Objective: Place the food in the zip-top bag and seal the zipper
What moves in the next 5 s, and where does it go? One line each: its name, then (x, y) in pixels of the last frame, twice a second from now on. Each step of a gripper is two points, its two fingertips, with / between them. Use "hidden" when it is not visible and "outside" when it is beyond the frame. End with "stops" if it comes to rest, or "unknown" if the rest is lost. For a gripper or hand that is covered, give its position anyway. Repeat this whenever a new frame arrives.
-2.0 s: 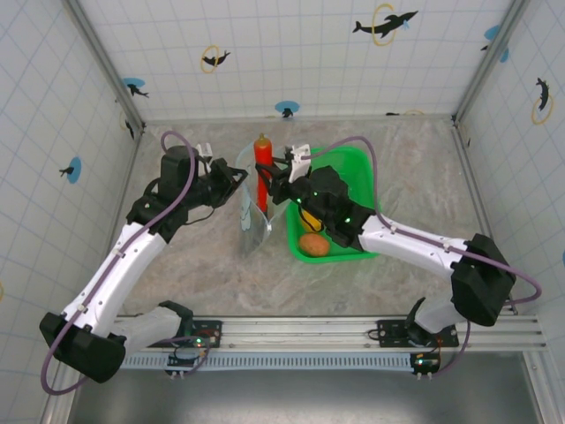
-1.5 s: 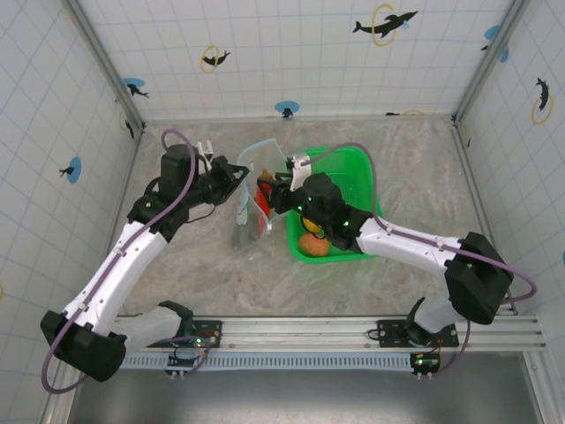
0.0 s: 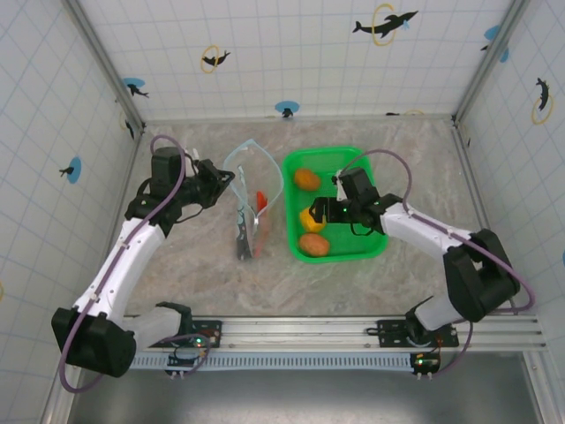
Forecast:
yellow bell pepper: (312, 219) (312, 219) (317, 209) (315, 164) (284, 179) (261, 192) (253, 196) (249, 193) stops
robot's left gripper: (233, 175)/(233, 175) (233, 176)/(233, 176) (237, 177)/(237, 177) (245, 174)/(245, 174) (247, 173)/(247, 172) (247, 171)/(247, 170) (247, 171)/(247, 170) (243, 172)/(243, 171) stops
robot's right gripper: (310, 211)/(338, 211) (303, 221)/(324, 221) (310, 209)/(326, 210) (307, 169)/(323, 169) (257, 177)/(273, 172) (260, 197)/(281, 191) (260, 187)/(284, 179) (301, 163)/(321, 162) (298, 177)/(322, 172) (294, 181)/(315, 176) (306, 184)/(321, 182)

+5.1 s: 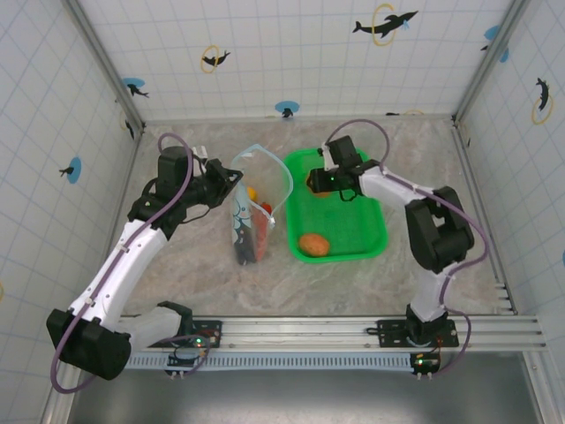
orange-brown potato: (319, 184) (313, 150) (265, 170) (258, 204) (252, 228) (252, 230) (252, 232) (252, 232) (252, 232) (256, 233) (260, 235)
reddish-brown potato: (313, 245) (313, 245) (313, 245) (313, 245) (313, 245) (313, 245) (313, 245) (313, 244) (322, 227) (308, 213) (281, 203)
robot's left gripper: (241, 174)/(241, 174) (243, 175)/(243, 175) (245, 176)/(245, 176) (245, 175)/(245, 175) (245, 175)/(245, 175) (243, 175)/(243, 175) (243, 177)/(243, 177) (243, 178)/(243, 178) (243, 178)/(243, 178) (253, 182)/(254, 182) (260, 185)/(261, 184)
robot's right gripper: (308, 182)/(324, 181) (311, 149)/(327, 148) (256, 173)/(270, 169) (252, 201)/(268, 197) (256, 202)/(276, 195) (309, 183)/(329, 181) (312, 238)/(337, 236) (304, 248)/(325, 247) (312, 238)/(328, 237) (317, 189)/(335, 186) (278, 199)/(296, 190)

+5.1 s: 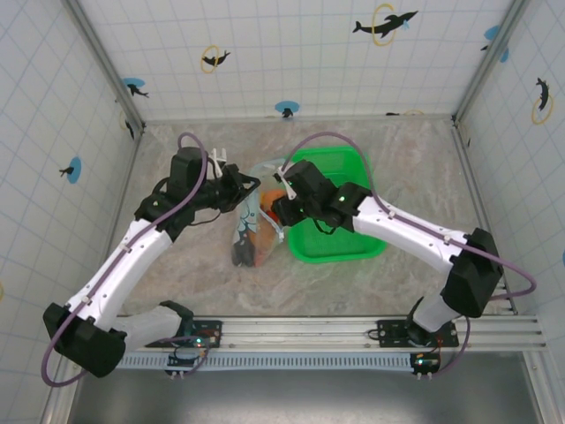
clear zip-top bag: (261, 212) (259, 210) (257, 207) (254, 205) (255, 209) (255, 214) (256, 218) (260, 222) (263, 225) (266, 208) (272, 193)
green plastic basket: (335, 204) (335, 204) (335, 204) (335, 204) (348, 193) (362, 180) (372, 172) stops
orange-red carrot: (266, 237) (265, 236) (263, 235) (262, 234) (261, 236) (259, 237) (258, 240) (260, 244) (263, 248) (266, 232) (273, 218)
orange-brown potato: (261, 235) (261, 232) (260, 229) (260, 226) (259, 230) (258, 234) (259, 238) (265, 242) (270, 246) (270, 231) (273, 215)
reddish-brown potato: (274, 201) (268, 202) (262, 203) (256, 204) (255, 208) (254, 213) (254, 216) hidden hidden (272, 205) (281, 202)
dark purple eggplant: (243, 250) (245, 251) (248, 251) (251, 252) (248, 255) (245, 258) (244, 260) (243, 260) (243, 260) (247, 243) (249, 227)
robot's left gripper: (259, 182)/(259, 182) (255, 182)/(255, 181) (254, 182)/(254, 182) (236, 179)/(236, 178) (225, 179)/(225, 179) (228, 183)/(228, 183) (253, 205)/(253, 205) (261, 218)/(261, 218) (268, 208)/(268, 208) (250, 183)/(265, 183) (241, 183)/(260, 194)
robot's right gripper: (274, 209)/(292, 200) (257, 213)/(278, 200) (264, 201)/(287, 187) (317, 198)/(336, 194) (292, 253)/(316, 239) (313, 227)/(338, 214) (307, 198)/(335, 188) (290, 237)/(308, 223) (278, 245)/(284, 236) (272, 201)/(273, 201) (272, 167)/(273, 167)

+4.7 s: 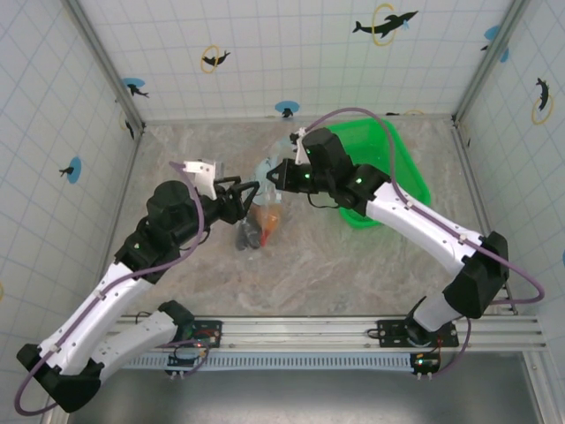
clear zip-top bag: (267, 196) (277, 190) (278, 187) (279, 188) (283, 196) (289, 209) (293, 217) (295, 222) (295, 217) (296, 213) (294, 209)
orange-red carrot: (267, 221) (278, 215) (279, 216) (279, 216) (280, 219) (282, 224) (282, 226) (282, 228) (287, 228) (291, 229) (292, 230)
yellow bell pepper: hidden hidden hidden hidden hidden (294, 186) (296, 191) (298, 194) stops
orange-brown potato: (269, 221) (275, 210) (275, 211) (275, 212) (275, 216) (275, 223) (277, 228) (278, 231) (280, 229) stops
reddish-brown potato: (272, 205) (289, 200) (290, 201) (290, 202) (290, 202) (290, 202) hidden hidden hidden hidden (297, 212)
dark purple eggplant: (249, 233) (250, 221) hidden hidden hidden (252, 226) (255, 227) (256, 228) (260, 229) (265, 231) (266, 234)
robot's left gripper: (241, 179)/(258, 184) (246, 192)/(264, 208) (250, 191)/(267, 209) (264, 195)/(268, 200) (266, 196)/(266, 196) (265, 193)/(265, 194) (259, 220)/(268, 234) (282, 256)/(286, 276) (287, 256)/(291, 275) (295, 255)/(295, 255) (289, 220)/(289, 221)
robot's right gripper: (268, 177)/(269, 177) (274, 167)/(274, 167) (271, 173)/(272, 173) (269, 172)/(269, 172) (269, 168)/(271, 170) (285, 163)/(297, 170) (294, 197)/(307, 199) (299, 184)/(305, 188) (295, 178)/(301, 183) (296, 176)/(301, 181) (312, 161)/(322, 159)

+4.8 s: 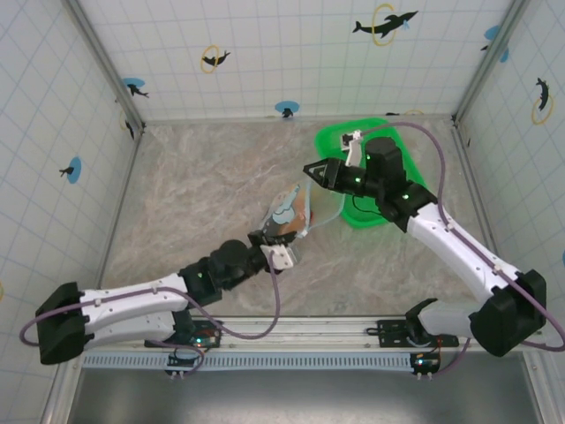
clear zip-top bag: (296, 210) (291, 207) (285, 204) (282, 206) (279, 205) (277, 207) (277, 207) (278, 209) (278, 210) stops
orange-red carrot: (293, 229) (290, 232) (287, 236) (285, 240) (281, 241) (279, 243) (280, 242) (280, 245) stops
orange-brown potato: (284, 227) (282, 231) (279, 235) (277, 239) (273, 240) (269, 240) (271, 239) (272, 241) (270, 242) (269, 241) (266, 240)
reddish-brown potato: (298, 210) (296, 215) (294, 220) (293, 224) (290, 225) (288, 228) stops
dark purple eggplant: (267, 231) (263, 237) (259, 243) (256, 247) (250, 248) (246, 247) (248, 248) (248, 250) (246, 248) (245, 247) (242, 245)
robot's left gripper: (296, 233)/(296, 234) (283, 222)/(283, 223) (275, 218)/(275, 219) (268, 227)/(270, 229) (253, 211)/(261, 222) (257, 213)/(257, 214) (260, 209)/(261, 209) (273, 214)/(273, 214) (270, 218)/(270, 218) stops
robot's right gripper: (305, 169)/(313, 172) (301, 184)/(308, 173) (292, 216)/(295, 195) (285, 214)/(285, 214) (273, 211)/(273, 210) (272, 214)/(272, 214) (271, 214)/(273, 203) (270, 201)/(271, 190) (268, 215)/(268, 206) (267, 217)/(267, 209) (268, 218)/(268, 215)

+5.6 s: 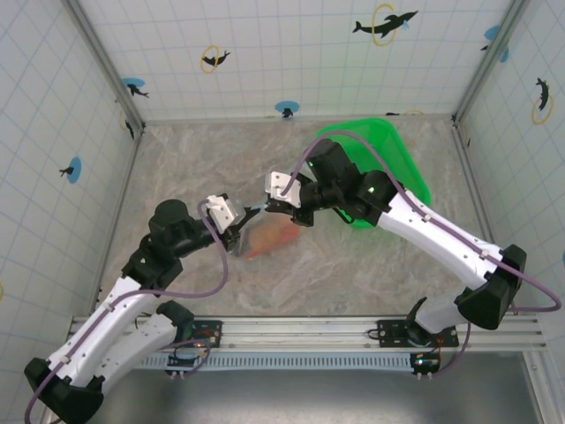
clear zip-top bag: (274, 216) (269, 221) (261, 211) (264, 219) (267, 226) (279, 233) (278, 218) (278, 214) stops
orange-red carrot: (274, 243) (262, 248) (252, 234) (256, 241) (260, 248) (279, 266) (289, 245) (289, 239) stops
yellow bell pepper: hidden (298, 235) (290, 223) (294, 228) (297, 233) (310, 252) (306, 233) stops
orange-brown potato: (263, 238) (256, 236) (248, 222) (251, 229) (253, 236) (266, 251) (262, 222) (262, 210) (263, 206) stops
reddish-brown potato: (285, 228) (282, 228) (275, 214) (277, 220) (279, 226) (290, 242) (287, 222) (289, 215) stops
dark purple eggplant: (238, 243) (231, 238) (224, 224) (226, 232) (229, 239) (246, 261) (246, 247) (245, 240) stops
red chili pepper: hidden hidden hidden hidden hidden (276, 263) (270, 229) (268, 220) stops
robot's left gripper: (258, 209)/(258, 209) (238, 191)/(238, 192) (219, 184)/(219, 185) (213, 185)/(213, 185) (216, 204)/(217, 204) (229, 212)/(229, 213) (229, 190)/(229, 190) (207, 184)/(235, 178) (174, 198)/(206, 192) (172, 205)/(204, 200) (168, 223)/(200, 218)
robot's right gripper: (269, 209)/(269, 206) (283, 195)/(283, 193) (303, 190)/(304, 188) (326, 192)/(327, 190) (329, 207)/(330, 205) (331, 204)/(335, 200) (350, 169)/(371, 164) (386, 166)/(410, 171) (442, 195)/(459, 211) (418, 192)/(430, 200) (385, 242)/(404, 245)

